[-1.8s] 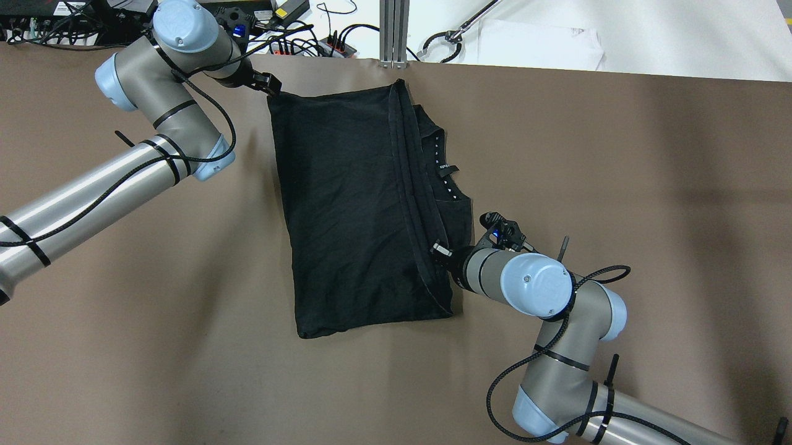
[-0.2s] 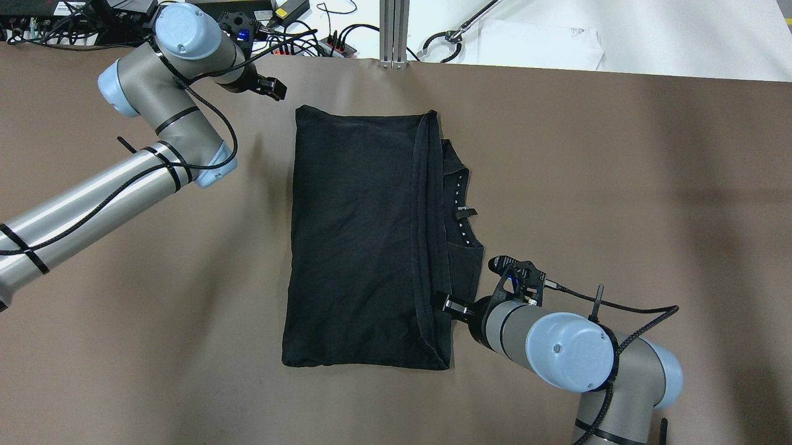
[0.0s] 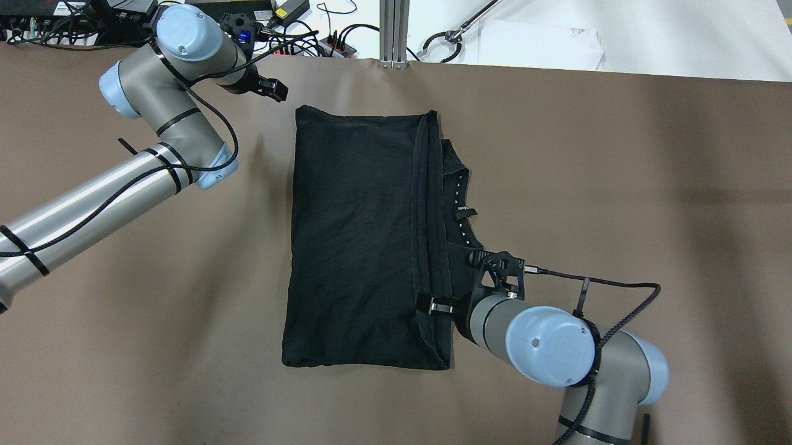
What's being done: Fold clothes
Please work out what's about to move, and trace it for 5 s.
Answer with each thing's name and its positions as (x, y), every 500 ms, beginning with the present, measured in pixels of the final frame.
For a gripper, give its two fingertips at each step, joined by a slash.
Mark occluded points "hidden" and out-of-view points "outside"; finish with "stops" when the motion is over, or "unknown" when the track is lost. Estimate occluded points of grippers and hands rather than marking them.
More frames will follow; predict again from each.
robot's right gripper: (427, 300)/(471, 309) (407, 303)/(453, 296) (413, 308)/(456, 291) (412, 311)/(450, 289) (411, 320)/(445, 297) (418, 327)/(444, 308) (421, 325)/(441, 310) (425, 323)/(437, 314) (428, 323)/(433, 319) (448, 323)/(448, 323) (474, 347)/(484, 342)

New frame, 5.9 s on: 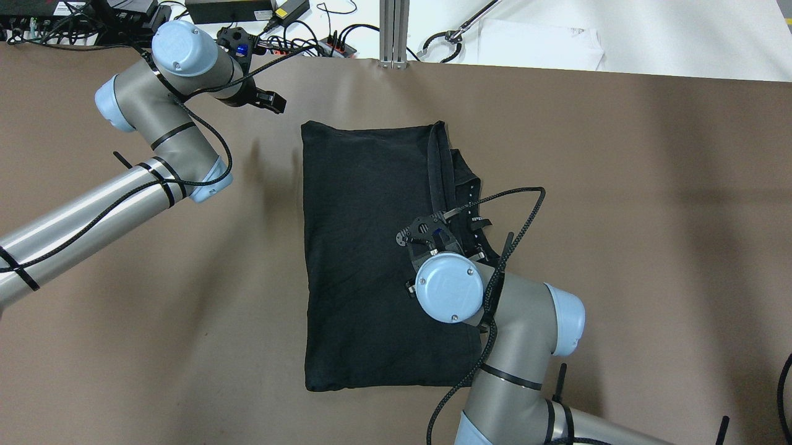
robot's left gripper: (241, 99)/(278, 109) (241, 100)/(278, 110) (241, 100)/(278, 110) (241, 100)/(279, 110) (242, 99)/(279, 109) (242, 99)/(279, 109) (241, 99)/(279, 110) (238, 110)/(275, 118) (234, 166)/(271, 166) (276, 232)/(314, 223) (294, 256)/(323, 250)
robot's right gripper: (426, 278)/(464, 260) (435, 270)/(472, 249) (452, 258)/(486, 237) (483, 239)/(516, 219) (439, 205)/(475, 188) (428, 200)/(465, 185) (483, 187)/(518, 171) (498, 155)/(536, 139) (489, 158)/(530, 146) (479, 157)/(521, 150) (481, 160)/(523, 152)

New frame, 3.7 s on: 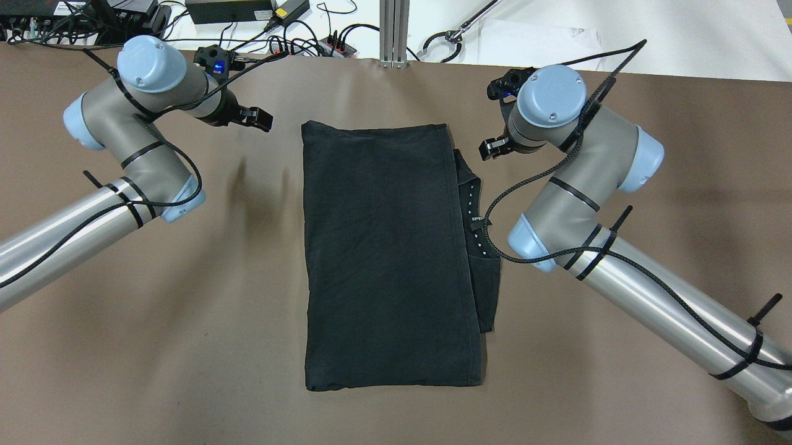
black T-shirt: (395, 260) (395, 260) (395, 260) (395, 260) (394, 258) (380, 253) stops
robot's left gripper: (230, 123)/(268, 129) (250, 198)/(287, 192) (283, 246)/(321, 237) (302, 263)/(325, 258) (316, 262)/(316, 262) (301, 247)/(302, 247) (292, 240)/(299, 239) (261, 236)/(298, 227) (256, 272)/(292, 252) (255, 336)/(290, 314) (256, 355)/(291, 334)
robot's right gripper: (494, 155)/(535, 141) (481, 157)/(524, 149) (480, 159)/(522, 151) (481, 160)/(523, 152) (482, 161)/(524, 153) (484, 163)/(526, 155) (481, 162)/(523, 153) (453, 182)/(496, 184) (405, 210)/(443, 232) (395, 230)/(430, 258) (404, 234)/(438, 262)

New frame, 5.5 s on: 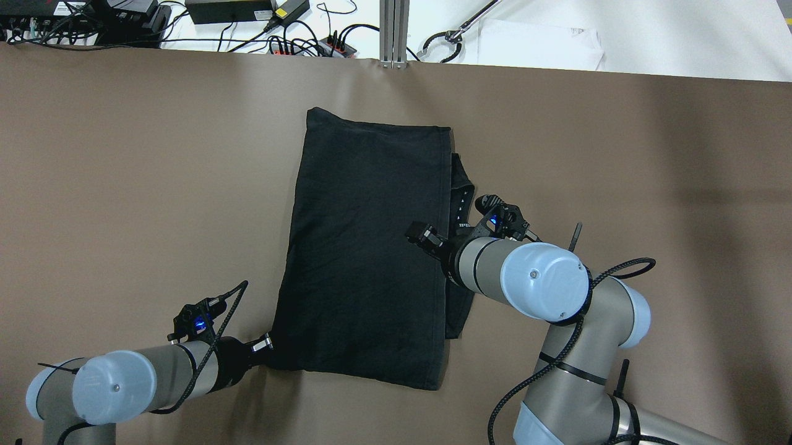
black T-shirt: (376, 253) (376, 253) (376, 253) (376, 253) (376, 253) (376, 253) (376, 253) (376, 253) (380, 255) (390, 283) (391, 293)
robot's left gripper: (266, 357)/(294, 341) (271, 355)/(292, 343) (274, 353)/(293, 342) (283, 347)/(288, 344) (285, 342)/(285, 342) (285, 342)/(286, 342) (285, 342)/(286, 341) (284, 340)/(285, 340) (291, 339)/(291, 339) (301, 366)/(301, 365) (288, 330)/(288, 329)
robot's right gripper: (413, 238)/(448, 265) (415, 239)/(450, 266) (419, 241)/(453, 268) (425, 246)/(459, 273) (447, 289)/(482, 313) (440, 324)/(472, 348) (433, 326)/(461, 349) (430, 328)/(445, 342) (440, 329)/(441, 330) (450, 366)/(451, 366) (455, 365)/(456, 366)

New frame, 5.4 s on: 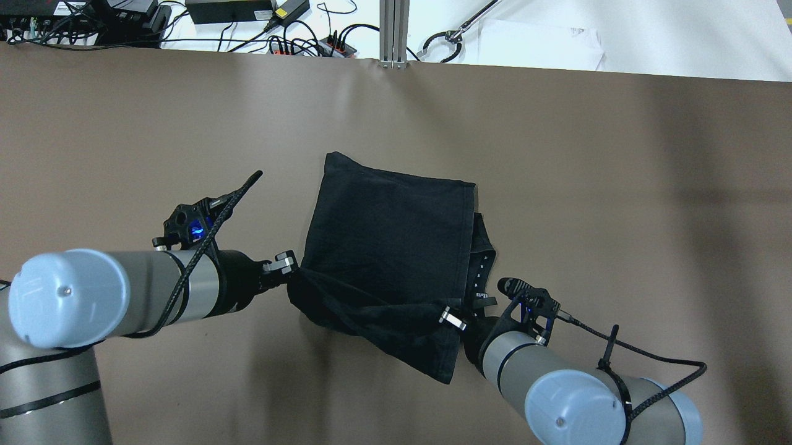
black T-shirt: (392, 262) (395, 247) (398, 235) (408, 218) (410, 216) (410, 216) (410, 216) (410, 216) (410, 216) (416, 215) (430, 209)
robot's left gripper: (298, 271)/(299, 271) (309, 209)/(310, 208) (322, 175)/(323, 175) (323, 164)/(327, 163) (308, 119)/(343, 109) (297, 114)/(340, 100) (292, 118)/(335, 104) (289, 119)/(332, 107) stops
robot's right gripper: (454, 311)/(455, 312) (468, 249)/(469, 250) (464, 217)/(465, 218) (467, 191)/(468, 191) (464, 149)/(491, 166) (443, 175)/(468, 196) (448, 199)/(459, 209) (450, 199)/(463, 209) (444, 196)/(448, 199) (470, 173)/(471, 174) (500, 154)/(504, 157)

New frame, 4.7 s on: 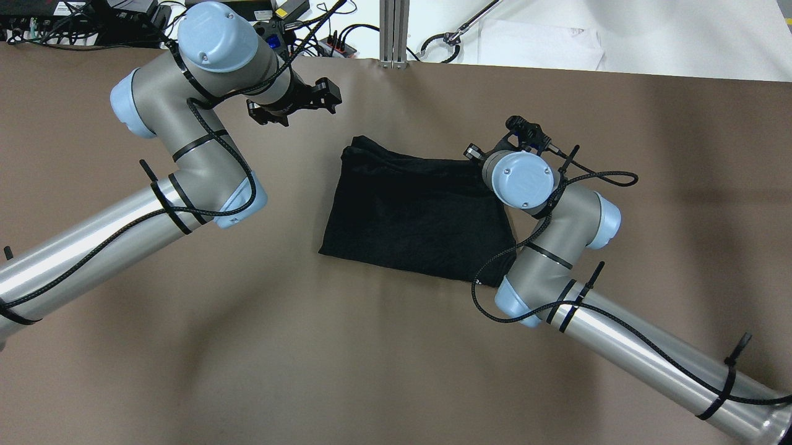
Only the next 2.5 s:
metal reacher claw tool: (455, 33) (462, 23) (466, 17) stops
robot's left gripper: (289, 121)/(332, 109) (286, 125)/(329, 113) (263, 110)/(306, 103) (119, 66)/(165, 74) outside outside
robot's right gripper: (487, 164)/(487, 165) (495, 152)/(501, 155) (490, 140)/(525, 149) (619, 131)/(664, 120) outside outside

